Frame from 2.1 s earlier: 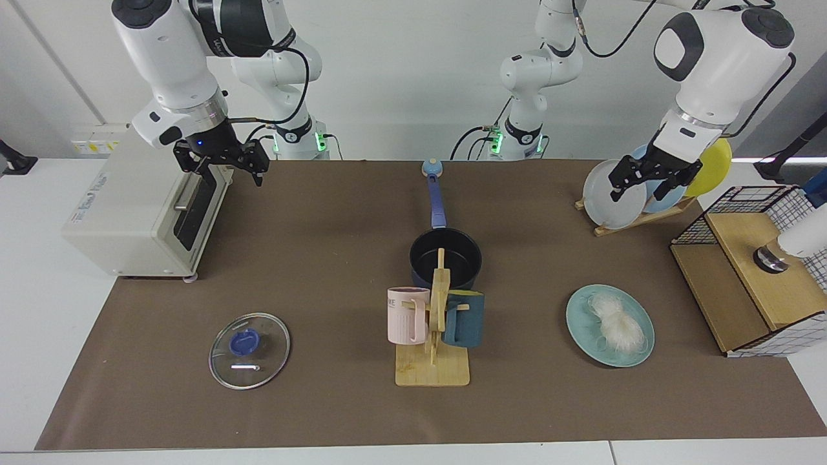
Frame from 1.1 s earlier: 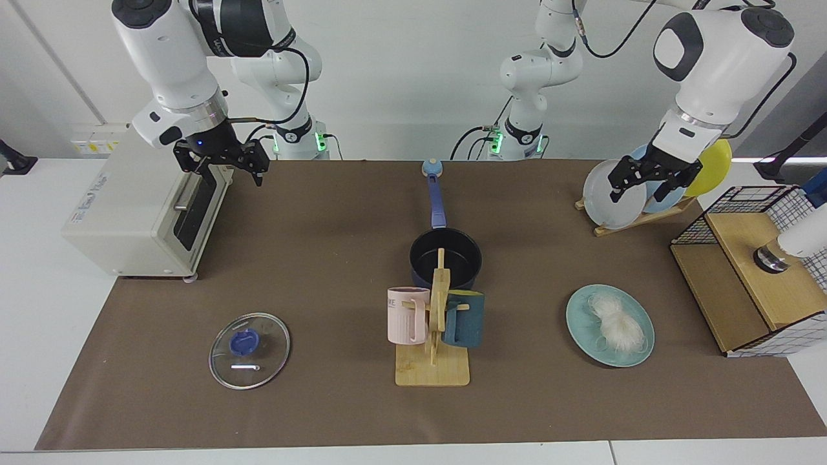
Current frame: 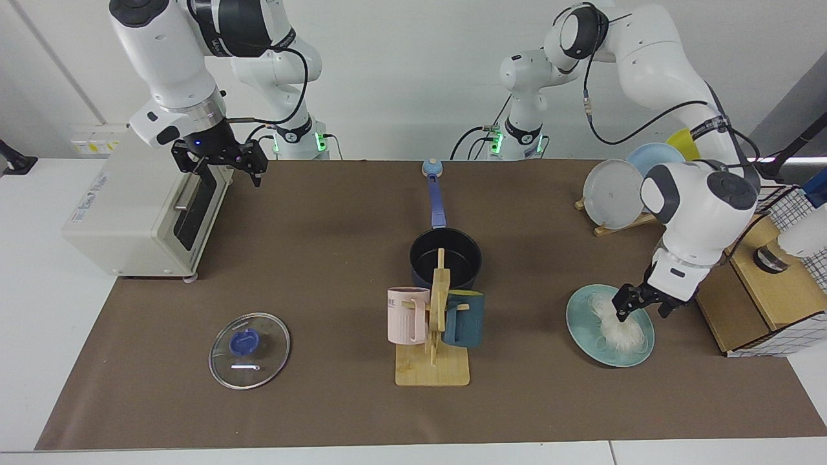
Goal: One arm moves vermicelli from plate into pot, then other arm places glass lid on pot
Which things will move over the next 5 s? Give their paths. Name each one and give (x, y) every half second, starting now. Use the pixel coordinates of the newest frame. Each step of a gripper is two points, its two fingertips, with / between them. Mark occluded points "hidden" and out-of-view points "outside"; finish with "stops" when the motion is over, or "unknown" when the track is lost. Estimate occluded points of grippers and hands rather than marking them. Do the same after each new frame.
white vermicelli bundle: (616, 323) (616, 323) (616, 323) (612, 318) (594, 293) (527, 252) (465, 249) (454, 260) (450, 267) stops
left gripper: (204, 182)/(257, 186) (200, 182)/(253, 186) (198, 220)/(253, 223) (203, 284)/(257, 286) (212, 332)/(265, 332) (215, 347)/(267, 343) (217, 353)/(267, 348) (218, 354)/(266, 350) (225, 354)/(271, 350) (226, 353)/(271, 349) (233, 351)/(262, 347)
right gripper: (620, 320)/(664, 316) (611, 336)/(651, 332) (610, 344)/(635, 337) (612, 339)/(624, 333) (595, 311)/(605, 305) (528, 266)/(537, 261) (459, 257)/(469, 254) (447, 260)/(459, 259) (450, 263)/(474, 262) (485, 262)/(529, 257) (573, 241)/(618, 236)

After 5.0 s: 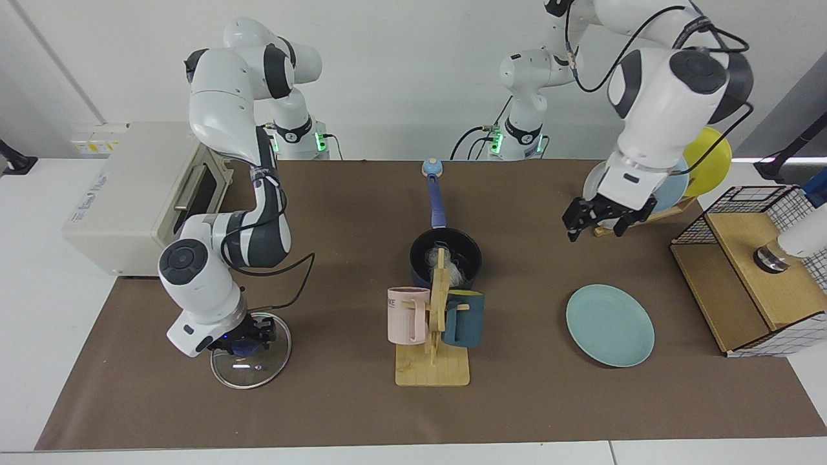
glass lid with blue knob: (251, 350) (249, 343) (267, 321) (340, 275) (411, 245) (435, 245) (440, 248) (446, 250) stops
left gripper: (233, 351)/(262, 347) (233, 344)/(262, 341) (251, 320)/(278, 317) (328, 271)/(354, 268) (402, 239)/(427, 238) (426, 238)/(450, 238) (430, 242)/(455, 242) (436, 242)/(460, 243) (437, 243)/(460, 245) (437, 245)/(460, 247) (433, 249)/(464, 253)
right gripper: (572, 242)/(618, 236) (626, 206)/(671, 204) (623, 208)/(668, 205) (620, 195)/(666, 192) stops

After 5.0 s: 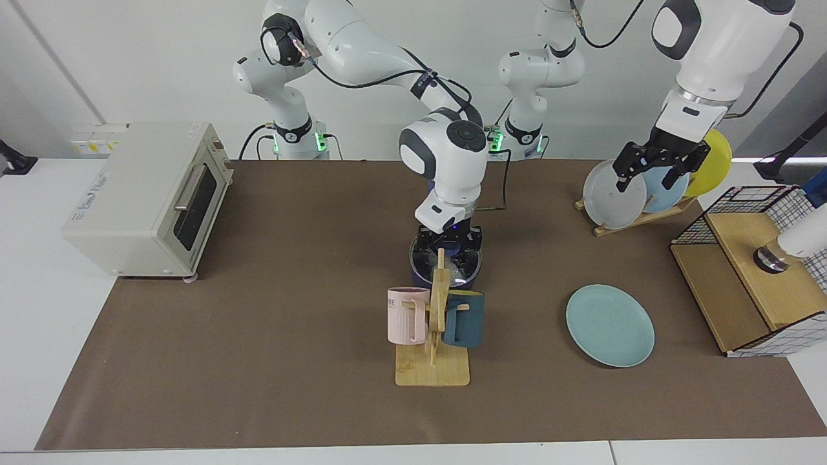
left gripper: (433, 249)/(464, 253) (429, 249)/(466, 253) (417, 245)/(463, 248) (382, 236)/(430, 237) (302, 219)/(353, 222) (235, 208)/(290, 212) (194, 196)/(250, 200) (196, 208)/(251, 212) (203, 218)/(255, 222) (210, 225)/(259, 229) (210, 218)/(258, 223)

